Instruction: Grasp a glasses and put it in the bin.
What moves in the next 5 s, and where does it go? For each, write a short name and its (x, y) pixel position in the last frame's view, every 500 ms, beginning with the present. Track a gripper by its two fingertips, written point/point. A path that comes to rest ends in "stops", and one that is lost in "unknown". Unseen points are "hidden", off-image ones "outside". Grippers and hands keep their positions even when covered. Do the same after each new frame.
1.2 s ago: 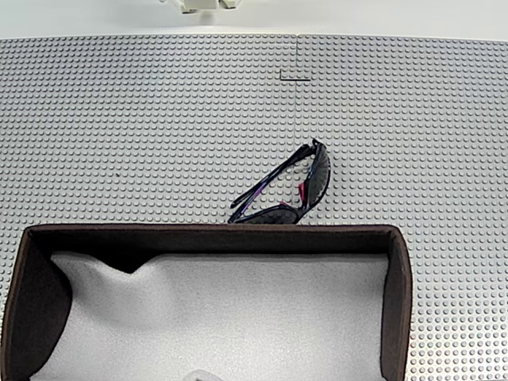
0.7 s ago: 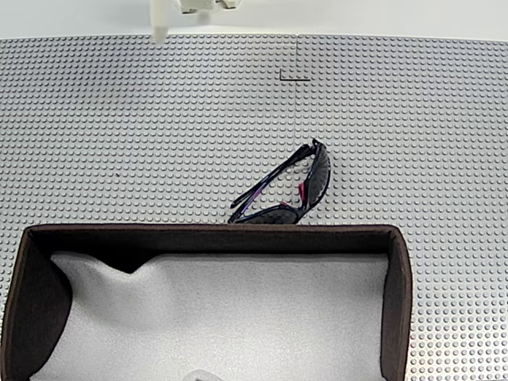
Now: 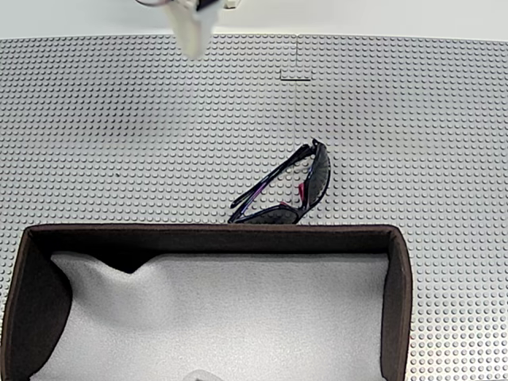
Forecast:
black sunglasses with red accents: (285, 188) (285, 188) (285, 188) (278, 186) (272, 184) (271, 184) (271, 184) (249, 171) (246, 166) (247, 205) (236, 267)
white robot gripper: (190, 57)/(196, 58) (219, 83)/(232, 86) (277, 156)/(314, 164) (278, 166)/(317, 175) (279, 176)/(319, 187) (276, 159)/(315, 176) (275, 140)/(312, 162) (284, 149)/(305, 164) (274, 139)/(288, 147) (262, 160)/(278, 164) (254, 211)/(270, 214)

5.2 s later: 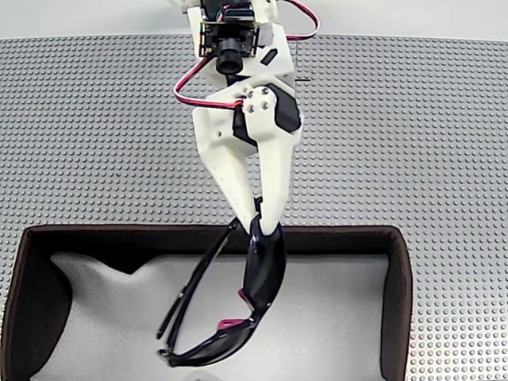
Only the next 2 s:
black sunglasses with red accents: (232, 292) (265, 324) (292, 350) stops
white robot gripper: (252, 232)/(268, 234) (228, 126)/(253, 115) (209, 42)/(242, 20) outside outside

